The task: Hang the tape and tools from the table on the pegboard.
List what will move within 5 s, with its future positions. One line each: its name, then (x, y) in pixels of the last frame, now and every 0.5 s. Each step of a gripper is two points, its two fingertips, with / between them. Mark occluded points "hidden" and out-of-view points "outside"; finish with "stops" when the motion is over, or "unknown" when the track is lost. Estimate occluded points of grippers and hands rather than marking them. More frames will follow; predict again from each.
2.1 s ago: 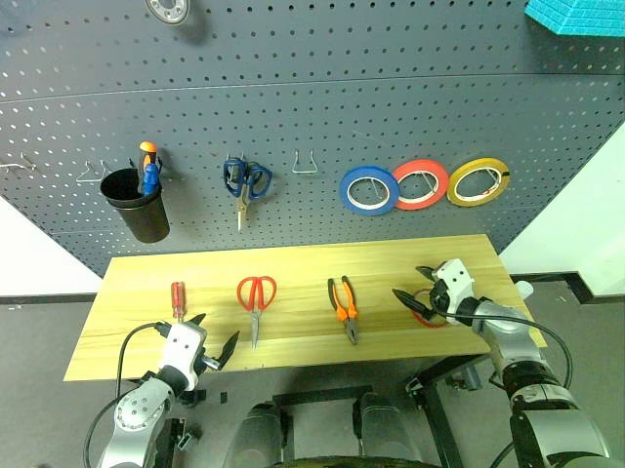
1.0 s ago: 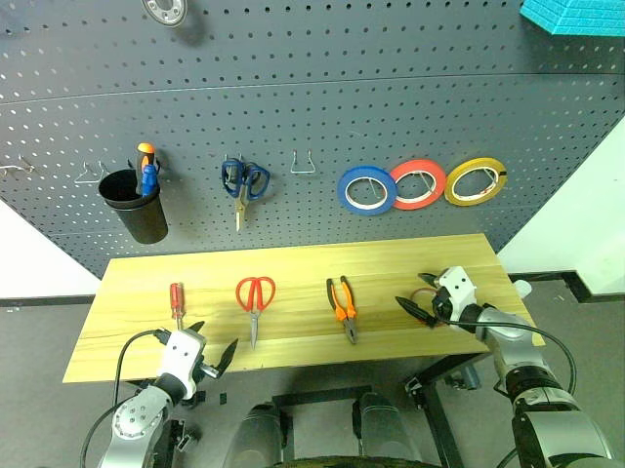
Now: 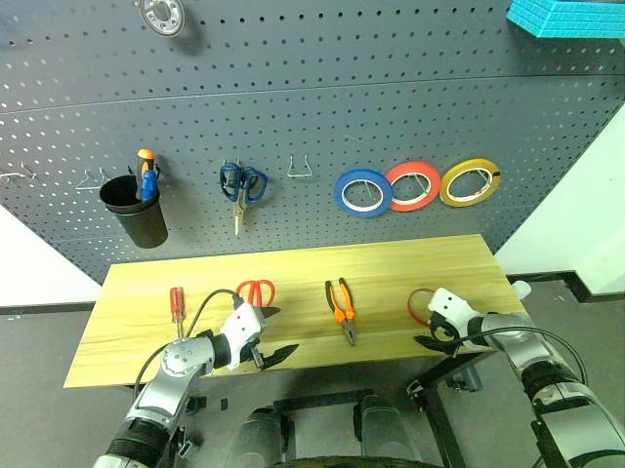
thin red tape roll: (426, 307) (423, 307) (422, 305) (419, 235) (415, 209) (413, 202) (407, 196) (403, 194) (399, 191) stops
orange and black pliers: (342, 310) (340, 310) (340, 310) (340, 309) (340, 309) (340, 310) (337, 310) (335, 309) (332, 308) (330, 305) (333, 302)
red-handled screwdriver: (178, 319) (176, 322) (177, 322) (177, 321) (176, 321) (176, 322) (173, 324) (169, 325) stops
left gripper: (281, 310)/(299, 344) (298, 311)/(312, 349) (296, 309)/(312, 346) (274, 227)/(308, 258) (283, 223)/(315, 254) (285, 235)/(315, 264) (271, 254)/(298, 281) (252, 273)/(277, 299) (233, 291)/(256, 317) (226, 301)/(250, 328) (224, 296)/(248, 322)
right gripper: (413, 337)/(430, 318) (415, 332)/(423, 314) (417, 321)/(421, 317) (410, 258)/(412, 253) (403, 252)/(405, 238) (396, 270)/(398, 244) (372, 297)/(376, 267) (350, 306)/(364, 286) (329, 314)/(352, 304) (329, 320)/(343, 314) (335, 316)/(345, 311)

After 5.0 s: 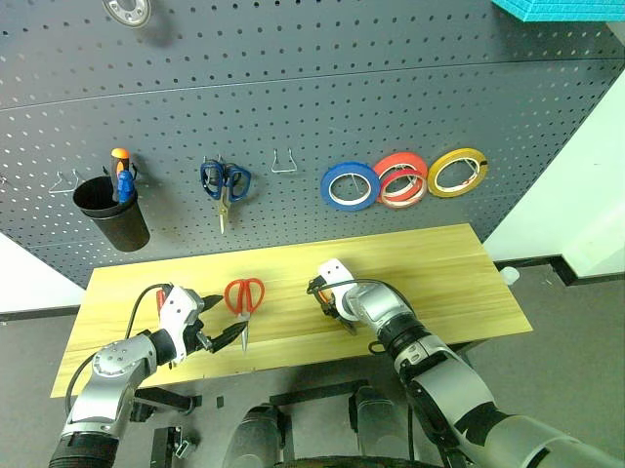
thin red tape roll: (402, 188) (406, 187) (408, 186) (411, 184) (420, 179) (429, 178) (430, 178) (433, 180) (433, 181) (428, 181) (422, 182)
orange and black pliers: (333, 302) (316, 271) (281, 177) (268, 90) (270, 74) (279, 80) (292, 106) (305, 125) (307, 126) (304, 128) (299, 131)
red-handled scissors: (244, 306) (245, 305) (245, 304) (245, 302) (247, 296) (250, 293) (251, 292) (254, 292) (255, 292) (253, 294) (251, 296)
red-handled screwdriver: (166, 322) (166, 321) (167, 321) (167, 318) (168, 311) (171, 307) (172, 305) (175, 302) (177, 302) (175, 304) (172, 307)
left gripper: (224, 296)/(248, 322) (190, 262)/(224, 282) (156, 227)/(202, 242) (165, 234)/(212, 249) (176, 245)/(224, 261) (182, 241)/(230, 258) (183, 230)/(231, 250) (181, 237)/(229, 253) (189, 265)/(233, 275) (212, 287)/(250, 294) (232, 306)/(263, 309)
right gripper: (335, 316)/(345, 311) (314, 286)/(329, 279) (268, 198)/(295, 180) (249, 117)/(284, 87) (250, 98)/(288, 74) (260, 98)/(297, 74) (270, 106)/(308, 75) (291, 137)/(329, 89) (325, 212)/(350, 154) (348, 266)/(362, 217) (367, 310)/(373, 267)

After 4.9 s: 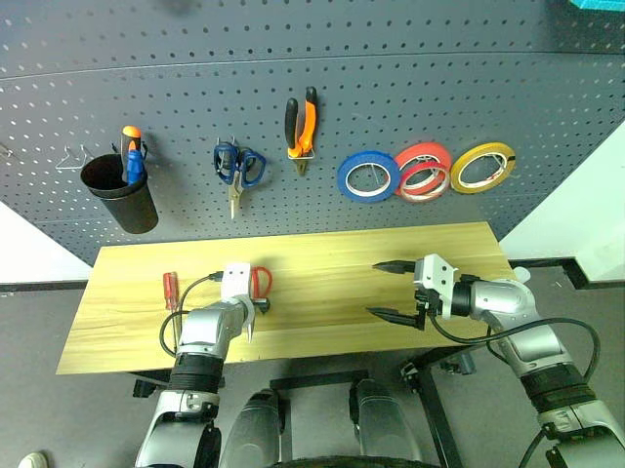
thin red tape roll: (424, 181) (415, 183) (415, 184) (420, 185) (418, 187) (416, 189) (413, 190) (413, 190) (412, 189) (409, 188) (418, 191)
orange and black pliers: (301, 130) (294, 135) (294, 136) (300, 137) (299, 138) (298, 140) (294, 142) (295, 142) (294, 142) (290, 142) (300, 142)
red-handled scissors: (251, 295) (250, 296) (248, 298) (213, 262) (212, 224) (212, 186) (219, 192) (225, 196) (221, 190) (214, 194) (230, 194)
red-handled screwdriver: (173, 306) (169, 311) (170, 312) (174, 310) (173, 312) (173, 314) (170, 315) (171, 315) (170, 315) (148, 315) (137, 224)
left gripper: (230, 304)/(265, 308) (240, 312)/(255, 313) (243, 314)/(250, 314) (207, 274)/(217, 276) (206, 236)/(216, 239) (204, 199)/(215, 203) (180, 244)/(203, 247) (148, 297)/(186, 298) (156, 307)/(174, 308) (146, 309)/(152, 308) (133, 218)/(145, 222)
right gripper: (366, 309)/(372, 266) (370, 313)/(377, 272) (372, 320)/(377, 279) (355, 279)/(366, 236) (350, 270)/(360, 224) (345, 260)/(353, 212) (347, 267)/(357, 220) (349, 277)/(359, 231) (357, 283)/(368, 240) (361, 282)/(371, 239) (354, 259)/(361, 211)

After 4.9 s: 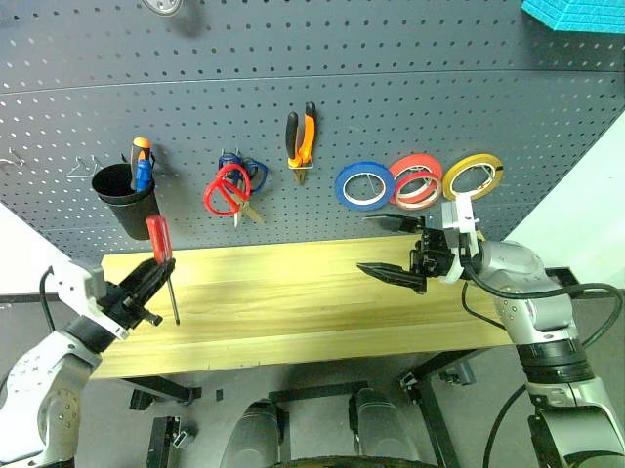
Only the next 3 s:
orange and black pliers: (301, 142) (299, 142) (296, 142) (297, 143) (297, 147) (298, 152) (300, 156)
red-handled screwdriver: (164, 259) (27, 85) (96, 178) (113, 199) (119, 201) (125, 204) (130, 206)
left gripper: (163, 256)/(173, 260) (12, 64)/(34, 66) (33, 107)/(76, 113) (74, 178)/(126, 196) (156, 294)/(197, 310) (177, 325)/(213, 339) (181, 331)/(216, 345)
right gripper: (356, 264)/(363, 217) (343, 238)/(350, 187) (346, 239)/(354, 189) (359, 258)/(370, 212) (407, 303)/(425, 271) (419, 309)/(441, 282) (421, 310)/(444, 285)

